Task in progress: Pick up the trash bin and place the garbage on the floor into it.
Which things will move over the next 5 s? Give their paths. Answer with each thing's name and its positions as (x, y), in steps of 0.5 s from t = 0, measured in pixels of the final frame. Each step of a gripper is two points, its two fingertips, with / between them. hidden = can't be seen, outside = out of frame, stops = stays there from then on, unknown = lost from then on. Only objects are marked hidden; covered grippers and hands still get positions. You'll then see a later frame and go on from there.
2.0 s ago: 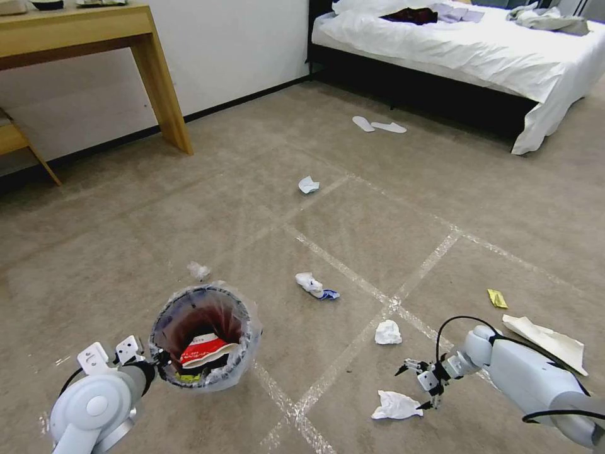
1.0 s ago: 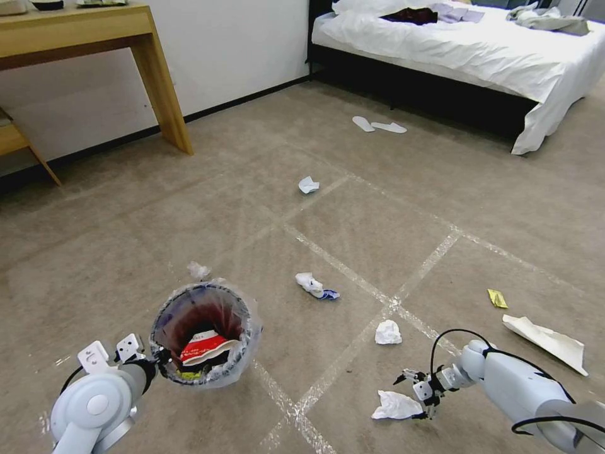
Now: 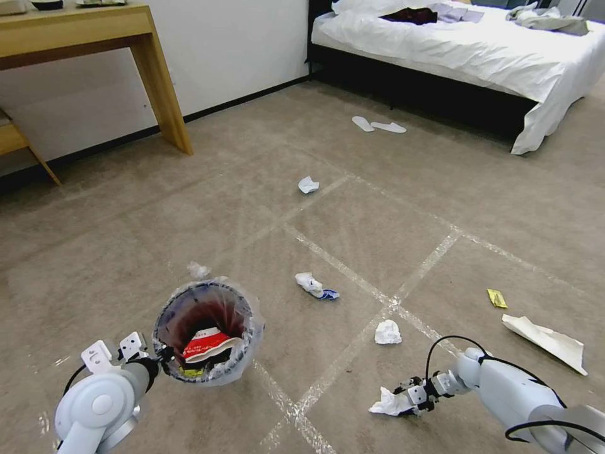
white crumpled tissue: (392, 403) (388, 387) (390, 264) (360, 226) (307, 245) (254, 264) (236, 283) (226, 300) (215, 306) (205, 307) (214, 326)
robot's left gripper: (173, 350)/(173, 350) (175, 349)/(175, 349) (177, 350)/(177, 350) (183, 352)/(184, 352) stops
robot's right gripper: (395, 394)/(402, 410) (389, 376)/(389, 376) (383, 256)/(383, 256) (394, 189)/(394, 189) (298, 213)/(298, 213) (251, 264)/(251, 265) (242, 284)/(242, 284) (233, 303)/(233, 303) (223, 307)/(223, 308) (212, 293)/(213, 322) (216, 280)/(218, 331)

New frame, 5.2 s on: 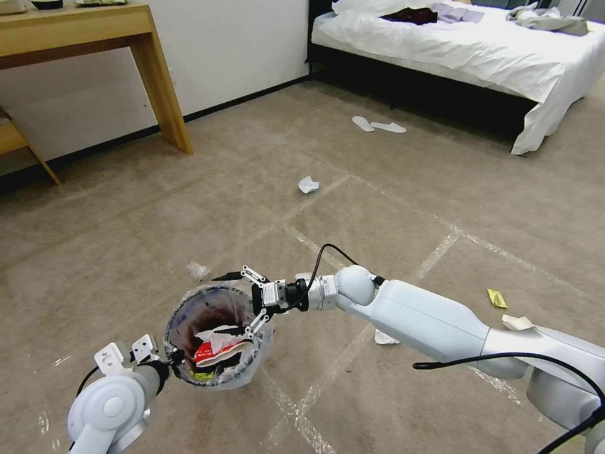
trash bin with plastic liner: (217, 338) (214, 336) (208, 337) (203, 337) (203, 335) (205, 337) stops
white crumpled paper ball: (388, 333) (388, 333) (388, 333) (388, 333) (388, 333) (388, 333) (388, 334) (390, 343) (393, 357) (396, 374) (399, 385)
white and blue wrapper: (316, 287) (316, 287) (316, 287) (316, 287) (316, 287) (316, 287) (316, 288) (316, 295) (316, 305) (317, 318) (317, 327)
robot's left gripper: (184, 353)/(184, 353) (182, 353)/(182, 353) (174, 353)/(174, 353) (167, 354)/(167, 354) (168, 355)/(168, 354) (170, 356)/(170, 356) stops
robot's right gripper: (217, 279)/(220, 330) (228, 240)/(222, 291) (367, 164)/(332, 189) (468, 198)/(425, 205) (503, 247)/(453, 246) (495, 264)/(445, 264) (484, 266)/(435, 267) (476, 269)/(428, 270) (470, 270)/(423, 273) (465, 270)/(418, 273) (461, 272)/(416, 276)

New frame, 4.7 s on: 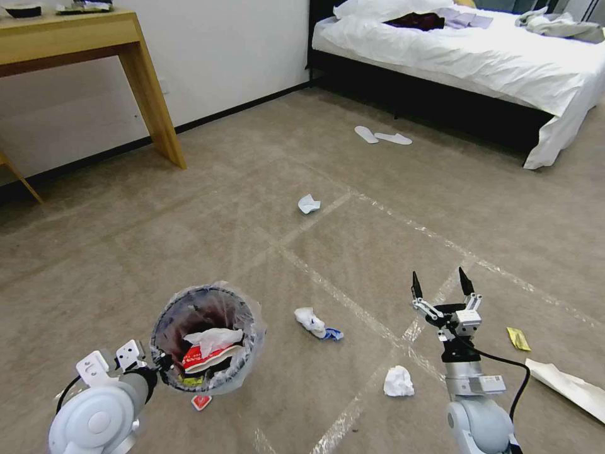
white crumpled paper ball: (398, 382) (400, 388) (402, 393) (403, 395) (403, 395) (403, 395) (403, 395) (403, 395) (403, 396) (400, 394) (383, 345)
robot's right gripper: (463, 270)/(417, 273) (461, 271)/(416, 278) (464, 277)/(460, 317) (415, 313)/(427, 349) (412, 347)/(435, 380) (402, 365)/(424, 397) (400, 373)/(422, 406) (401, 381)/(423, 414) (400, 383)/(419, 413) (398, 389)/(406, 403) (386, 364)/(386, 364)

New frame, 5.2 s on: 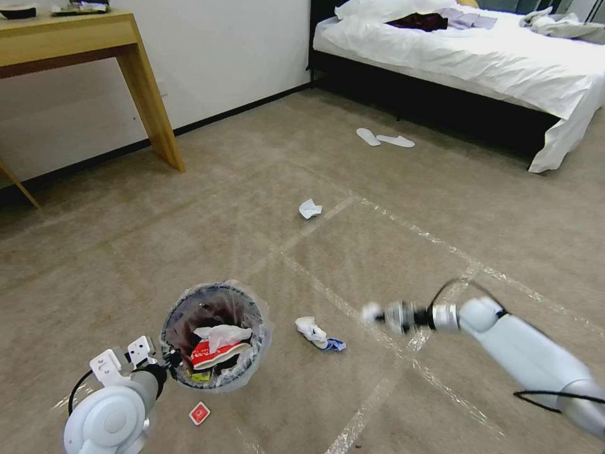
white crumpled paper ball: (373, 314) (374, 190) (309, 195) (232, 245) (208, 279) (221, 295) (231, 315) (228, 346) (235, 345) (235, 338) (234, 336)
robot's right gripper: (368, 305)/(368, 305) (370, 181)/(370, 181) (301, 195)/(301, 195) (219, 252)/(219, 253) (211, 297)/(211, 297) (232, 311)/(232, 311) (232, 309)/(232, 310) (214, 295)/(217, 326) (215, 289)/(220, 341) (226, 260)/(223, 311) (301, 205)/(283, 243)

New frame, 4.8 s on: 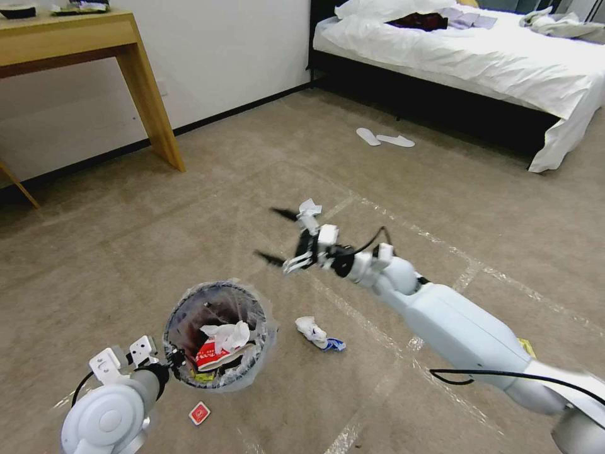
white and blue wrapper: (319, 335) (319, 335) (319, 335) (319, 335) (319, 335) (319, 335) (319, 335) (319, 335) (319, 335) (319, 334) (320, 306)
robot's right gripper: (273, 210)/(258, 253) (309, 236)/(302, 272) (297, 276)/(304, 307) (314, 296)/(322, 324) (318, 314)/(325, 342) (316, 319)/(321, 347) (316, 315)/(320, 343) (318, 318)/(320, 346) (322, 320)/(322, 348) (322, 323)/(321, 346) (321, 334)/(320, 341)

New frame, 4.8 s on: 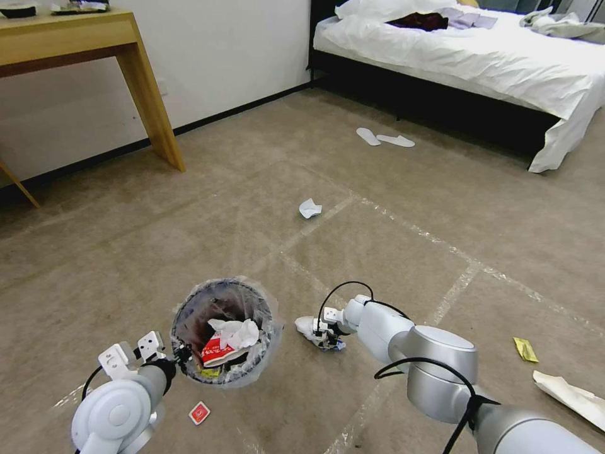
white and blue wrapper: (319, 334) (323, 264) (327, 194) (323, 149) (296, 164) (235, 265) (219, 292) (205, 314) (204, 320) (203, 325) (205, 331)
robot's right gripper: (321, 330)/(320, 343) (315, 332)/(315, 332) (314, 249)/(314, 249) (347, 132)/(347, 132) (292, 191)/(292, 191) (244, 280)/(244, 280) (217, 327)/(217, 327) (217, 325)/(217, 325) (219, 319)/(219, 320) (217, 307)/(216, 331) (223, 298)/(221, 343)

